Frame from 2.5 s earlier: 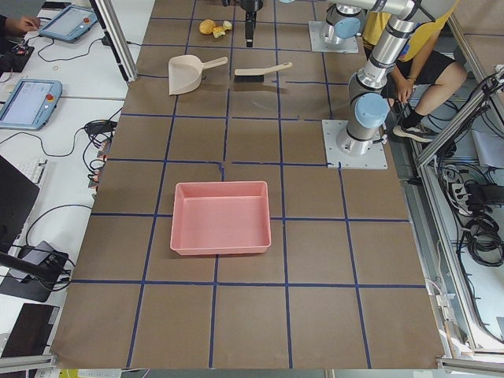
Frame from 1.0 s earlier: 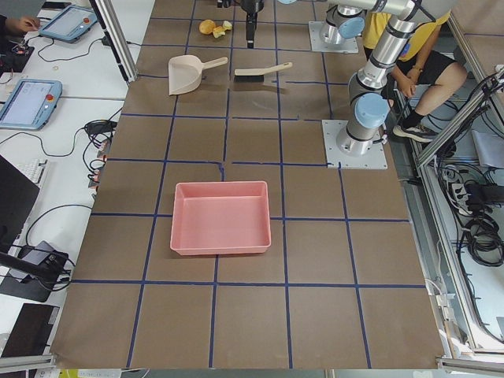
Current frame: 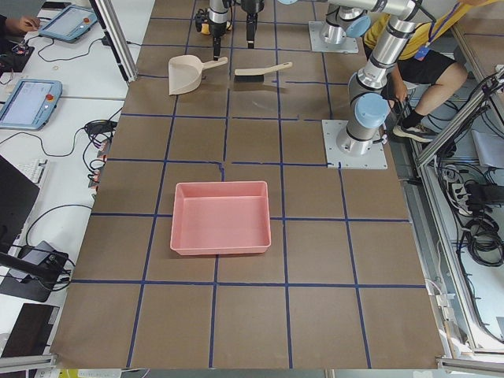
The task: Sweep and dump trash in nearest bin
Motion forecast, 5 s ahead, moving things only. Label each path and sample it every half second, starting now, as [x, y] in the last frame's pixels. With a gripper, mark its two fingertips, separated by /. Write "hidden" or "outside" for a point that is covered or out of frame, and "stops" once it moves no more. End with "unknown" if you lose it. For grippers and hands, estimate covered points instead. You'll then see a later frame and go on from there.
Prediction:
beige dustpan: [190, 73] [190, 73] [190, 73] [190, 73] [187, 62] [182, 46] [186, 33] [200, 21] [214, 9] [222, 3] [224, 6]
robot's left gripper: [251, 48]/[253, 33] [252, 48]/[253, 34] [252, 48]/[253, 34] [252, 48]/[253, 34] [252, 49]/[253, 34] [252, 49]/[254, 34] [252, 49]/[254, 34] [260, 48]/[261, 33] [268, 48]/[268, 35] [271, 52]/[271, 41] [273, 57]/[272, 46]
robot's right gripper: [217, 61]/[217, 49] [221, 68]/[221, 56] [223, 71]/[223, 61] [223, 70]/[222, 63] [220, 66]/[220, 62] [215, 46]/[214, 42] [217, 13]/[215, 9] outside outside outside outside

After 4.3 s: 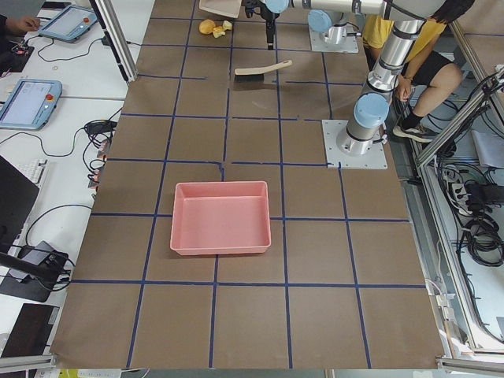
beige dustpan: [221, 2] [223, 5] [225, 7] [228, 9] [226, 10] [224, 11] stops
beige brush with black bristles: [257, 72] [257, 72] [257, 72] [257, 72] [257, 72] [257, 72] [255, 70] [250, 64] [245, 58] [233, 43] [226, 34]
robot's left gripper: [271, 50]/[271, 38] [272, 55]/[271, 44] [276, 60]/[275, 50] [280, 70]/[279, 60] [282, 72]/[281, 62] [283, 72]/[282, 62] [283, 70]/[283, 66] [282, 67]/[282, 64] [274, 58]/[273, 55] [254, 41]/[253, 38] [251, 32]/[251, 29]

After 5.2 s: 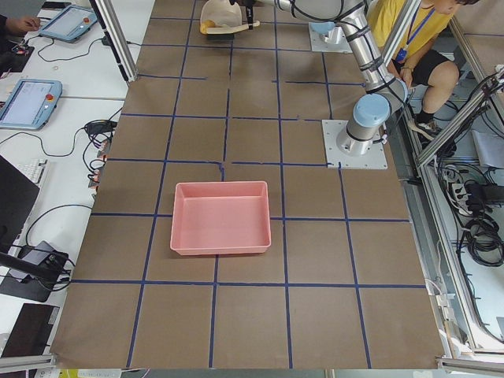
beige brush with black bristles: [225, 31] [227, 33] [228, 35] [229, 34] [231, 34] [232, 33] [231, 31] [230, 28] [229, 25] [229, 22] [227, 17]

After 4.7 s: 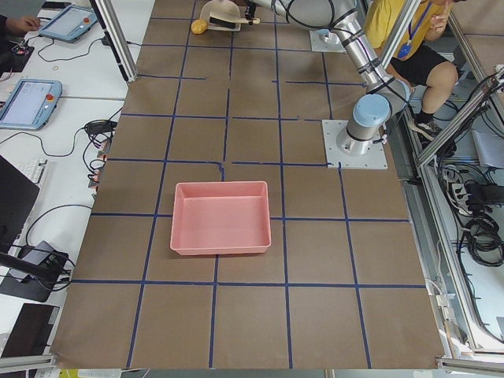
beige brush with black bristles: [228, 20] [227, 15] [225, 10] [206, 22] [201, 28] [204, 28] [206, 27] [210, 22] [214, 17] stops
round orange food piece: [199, 27] [199, 27] [199, 27] hidden hidden hidden [209, 21] [212, 21] [216, 21] stops
robot's left gripper: [251, 26]/[252, 23] [249, 24]/[251, 22] [248, 18]/[250, 15] [229, 30]/[230, 27] [215, 41]/[218, 39] [215, 44]/[218, 41] [226, 38]/[229, 35] [240, 28]/[242, 25] [245, 21]/[246, 18] [241, 17]/[241, 13] [237, 17]/[238, 13]

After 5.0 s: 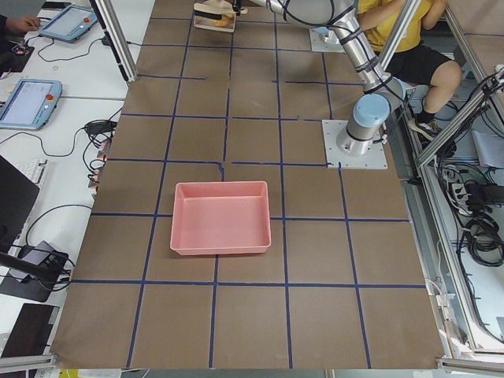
beige dustpan: [216, 16] [216, 10] [217, 4] hidden hidden hidden hidden hidden hidden hidden hidden
beige brush with black bristles: [214, 12] [225, 33] [236, 54] [244, 66] [248, 67] [252, 69] [255, 71] stops
robot's left gripper: [238, 17]/[239, 13] [234, 25]/[235, 22] [257, 49]/[257, 46] [276, 70]/[276, 67] [285, 67]/[285, 64] [281, 67]/[281, 64] [280, 70]/[280, 67] [282, 72]/[282, 69] stops

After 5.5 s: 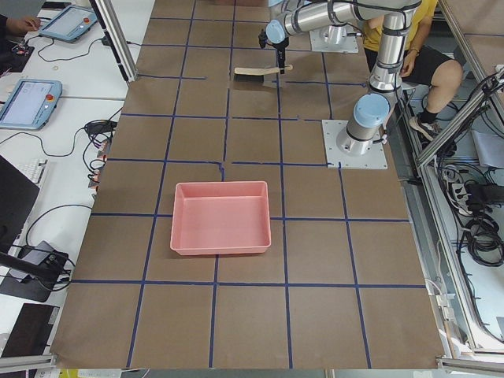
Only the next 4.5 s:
beige dustpan: hidden hidden hidden hidden [189, 2] [186, 19] [184, 38] [184, 64] [184, 70] [184, 74]
robot's left gripper: [283, 74]/[283, 69] [282, 74]/[282, 66] [269, 63]/[270, 52] [249, 50]/[250, 37] [243, 37]/[245, 23] [242, 40]/[244, 25] [243, 44]/[246, 30] stops
robot's right gripper: outside outside outside outside outside outside [217, 31]/[216, 26] [218, 61]/[218, 56] [217, 68]/[217, 64] [218, 70]/[217, 65]

